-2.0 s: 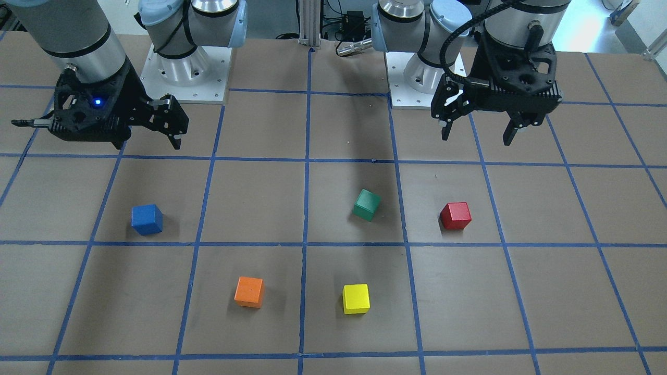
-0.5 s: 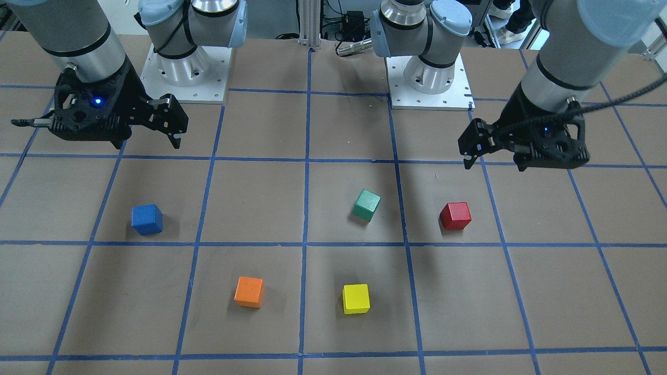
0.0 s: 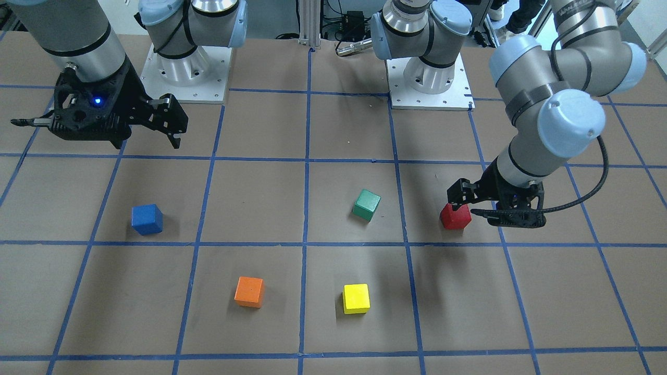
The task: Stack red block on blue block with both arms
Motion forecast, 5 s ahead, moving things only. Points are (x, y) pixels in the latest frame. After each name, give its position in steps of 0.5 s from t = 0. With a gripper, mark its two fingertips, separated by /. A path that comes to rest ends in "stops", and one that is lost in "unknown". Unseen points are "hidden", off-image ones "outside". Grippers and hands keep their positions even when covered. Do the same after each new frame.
red block: (455, 216) (455, 216) (455, 216) (424, 218) (387, 222) hidden hidden hidden (305, 237) stops
robot's left gripper: (496, 208)/(455, 206) (486, 216)/(450, 214) (477, 216)/(445, 215) (461, 222)/(441, 219) (405, 225)/(382, 222) (341, 226)/(318, 224) (318, 236)/(296, 233) (338, 242)/(296, 236) (402, 184)/(349, 176) (452, 137)/(400, 129) (471, 138)/(422, 132)
robot's right gripper: (177, 146)/(124, 146) (177, 146)/(125, 146) (177, 146)/(125, 146) (177, 146)/(124, 146) (177, 146)/(125, 146) (176, 146)/(124, 146) (177, 146)/(124, 147) (174, 153)/(122, 152) (184, 167)/(135, 166) (229, 198)/(184, 194) (268, 225)/(224, 224)

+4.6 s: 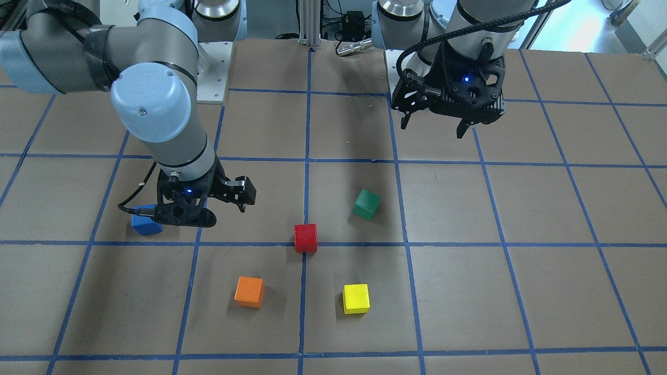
red block: (305, 237) (305, 237) (305, 237) (305, 237) (305, 237) (305, 237) (305, 237) (268, 232) (218, 225) (169, 218) (148, 209)
robot's left gripper: (456, 136)/(405, 127) (474, 138)/(424, 133) (478, 138)/(427, 133) (479, 140)/(428, 135) (479, 140)/(428, 135) (480, 141)/(429, 136) stops
robot's right gripper: (241, 207)/(196, 204) (278, 227)/(235, 227) (304, 234)/(264, 237) (319, 237)/(281, 242) (320, 233)/(283, 238) (320, 234)/(283, 239) (318, 236)/(287, 241) (312, 236)/(290, 240) (273, 227)/(248, 229) (187, 217)/(161, 218) (148, 206)/(123, 209)

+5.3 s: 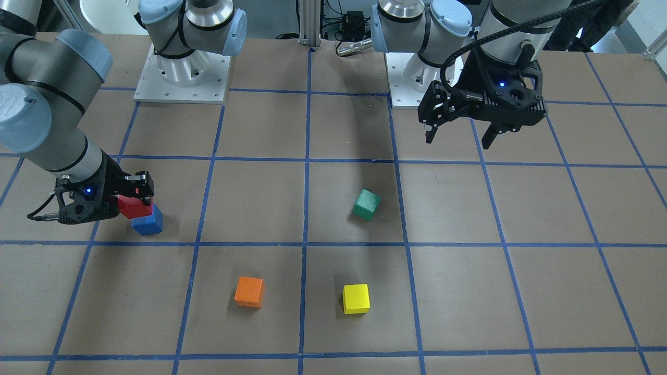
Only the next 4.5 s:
robot's right gripper: (149, 202)/(124, 207) (145, 206)/(121, 211) (148, 207)/(123, 212) (149, 208)/(125, 213) (150, 209)/(126, 213) (154, 207)/(120, 214) (150, 206)/(108, 214) (129, 195)/(82, 200) (149, 173)/(98, 178) (164, 160)/(112, 161)

